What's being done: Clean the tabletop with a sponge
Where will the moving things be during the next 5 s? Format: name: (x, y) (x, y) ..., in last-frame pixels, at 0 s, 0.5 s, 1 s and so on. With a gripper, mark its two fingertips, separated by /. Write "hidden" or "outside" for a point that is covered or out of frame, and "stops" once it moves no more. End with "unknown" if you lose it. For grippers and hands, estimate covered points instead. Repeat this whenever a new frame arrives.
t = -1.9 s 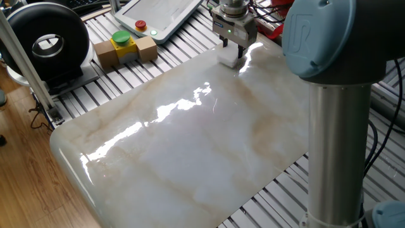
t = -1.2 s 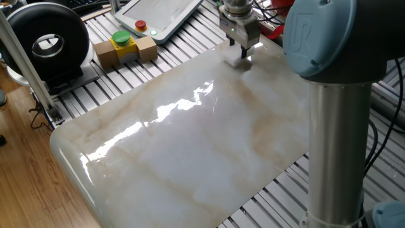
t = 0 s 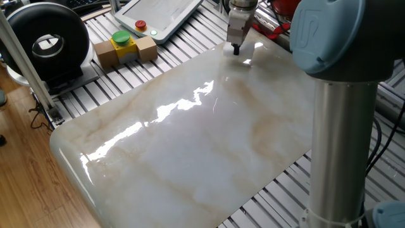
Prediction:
white sponge: (239, 50) (241, 51) (242, 52) (233, 61) (230, 66) (230, 67) (228, 67) (227, 67) (226, 69) (221, 75) (217, 79)
gripper: (239, 48)/(240, 46) (243, 48)/(244, 47) (243, 50)/(244, 49) (233, 56)/(234, 55) (230, 65)/(231, 64) (230, 63)/(232, 62) (228, 62)/(229, 61) (229, 63)/(230, 62) (228, 65)/(229, 64) (222, 71)/(223, 70) (218, 76)/(219, 74)

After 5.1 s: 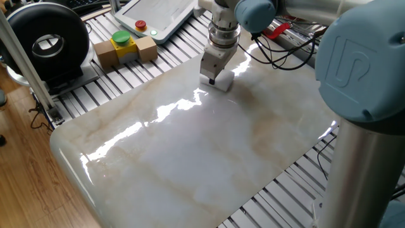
white sponge: (216, 79) (217, 79) (214, 80) (211, 80) (212, 88) (213, 91) (212, 94) (209, 95) (206, 93) (196, 94) (197, 96)
gripper: (218, 76)/(219, 74) (218, 75)/(219, 74) (217, 74)/(218, 73) (211, 76)/(212, 75) (213, 84)/(214, 83) (214, 87)/(215, 86) (213, 91)/(214, 90) (209, 92)/(210, 90) (207, 90)/(208, 88) (197, 89)/(199, 88) (197, 91)/(198, 90)

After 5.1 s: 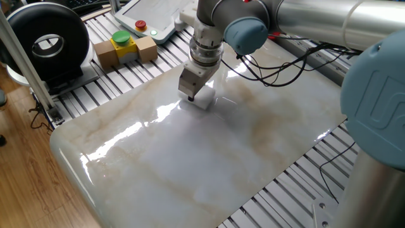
white sponge: (197, 96) (199, 99) (204, 101) (208, 102) (210, 105) (211, 108) (211, 109) (211, 111) (210, 113) (212, 116) (213, 118)
gripper: (197, 92)/(199, 91) (200, 95)/(201, 94) (205, 97)/(206, 95) (209, 98)/(210, 97) (210, 100)/(212, 99) (211, 104)/(212, 103) (211, 105)/(212, 103) (211, 107)/(213, 105) (210, 109)/(212, 108) (209, 113)/(210, 111) (213, 114)/(214, 113)

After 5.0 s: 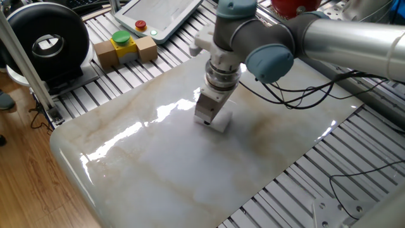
white sponge: (213, 118) (218, 118) (218, 119) (221, 117) (226, 113) (230, 108) (233, 104) (232, 100) (225, 97) (221, 99) (218, 104)
gripper: (214, 114)/(215, 113) (219, 115)/(220, 113) (219, 116)/(220, 115) (222, 113)/(223, 112) (226, 110)/(228, 108) (231, 104)/(232, 103) (235, 101)/(235, 99) (233, 96)/(233, 95) (226, 94)/(227, 93) (222, 97)/(223, 95) (219, 101)/(220, 100)

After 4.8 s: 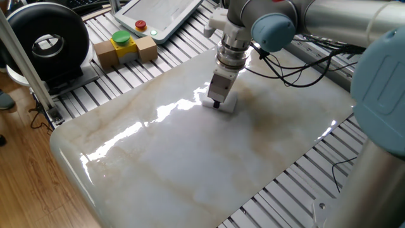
white sponge: (220, 101) (216, 107) (217, 110) (218, 113) (221, 114) (227, 110) (233, 104) (239, 97) (237, 94) (232, 92) (224, 94)
gripper: (220, 99)/(221, 97) (217, 105)/(218, 104) (215, 111)/(216, 110) (218, 114)/(219, 112) (222, 111)/(224, 110) (229, 106)/(230, 104) (234, 101)/(235, 99) (239, 95)/(239, 93) (239, 91)/(240, 90) (232, 90)/(233, 89) (224, 92)/(225, 91)

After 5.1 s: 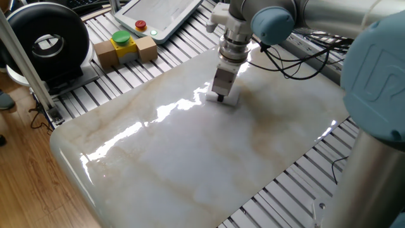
white sponge: (223, 94) (218, 102) (215, 109) (213, 114) (215, 116) (218, 118) (221, 119) (226, 116) (232, 111) (240, 105) (242, 101)
gripper: (224, 92)/(225, 91) (220, 98)/(221, 97) (215, 108)/(216, 106) (212, 115)/(213, 113) (212, 118)/(213, 116) (214, 120)/(215, 118) (221, 117)/(222, 116) (226, 115)/(227, 113) (233, 109)/(234, 108) (240, 103)/(241, 102) (243, 99)/(244, 97)

